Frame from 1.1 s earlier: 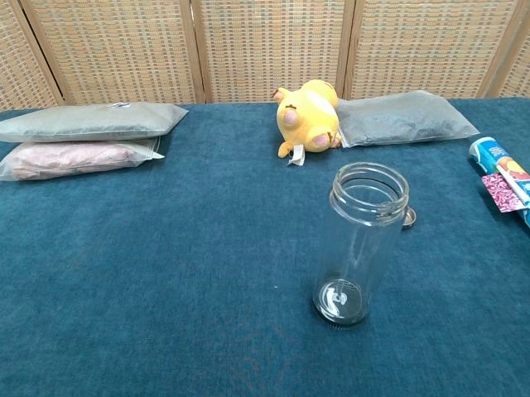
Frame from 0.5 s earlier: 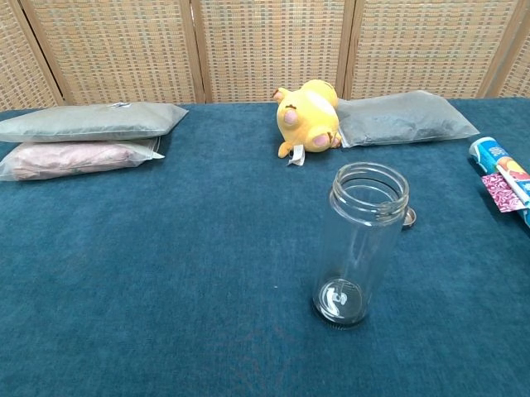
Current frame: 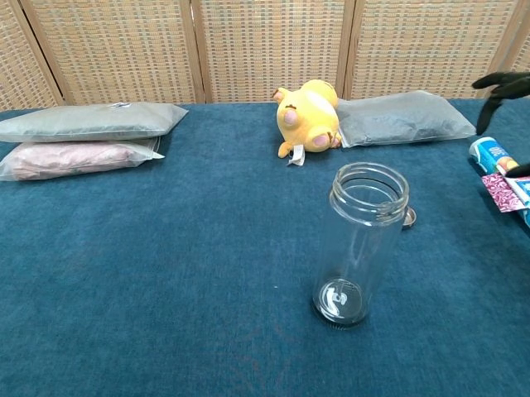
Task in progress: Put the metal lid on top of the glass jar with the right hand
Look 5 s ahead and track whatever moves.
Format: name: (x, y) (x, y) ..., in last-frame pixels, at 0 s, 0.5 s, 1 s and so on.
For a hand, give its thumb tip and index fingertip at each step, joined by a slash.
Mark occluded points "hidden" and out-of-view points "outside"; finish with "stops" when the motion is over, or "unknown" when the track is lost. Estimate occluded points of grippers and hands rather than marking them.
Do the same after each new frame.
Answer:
round metal strainer lid: (399, 217) (399, 217) (399, 217) (399, 217) (399, 217) (398, 217) (403, 193) (421, 130) (442, 98) (418, 160) (390, 171)
black and white robot hand: (506, 175)/(479, 133) (432, 183)/(419, 161) (407, 206)/(396, 189) (406, 213)/(393, 198) (405, 212)/(397, 202) (404, 213)/(397, 206) (407, 186)/(403, 180) (424, 118)/(422, 113) (446, 78)/(444, 73) (422, 139)/(420, 134) (394, 152)/(392, 147)

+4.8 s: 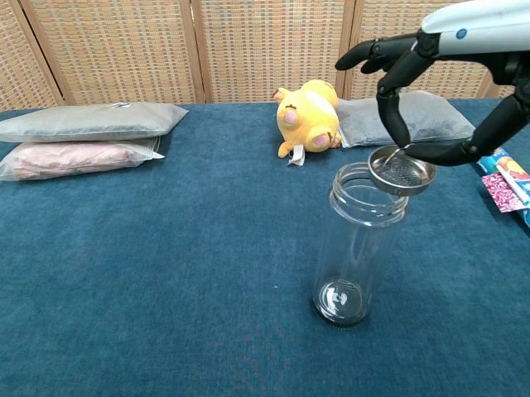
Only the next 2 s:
round metal strainer lid: (402, 170) (373, 172) (370, 172) (369, 197) (369, 197)
black and white robot hand: (406, 151)/(404, 146) (376, 154)/(373, 148) (373, 161)/(341, 151) (400, 194)/(308, 90) outside

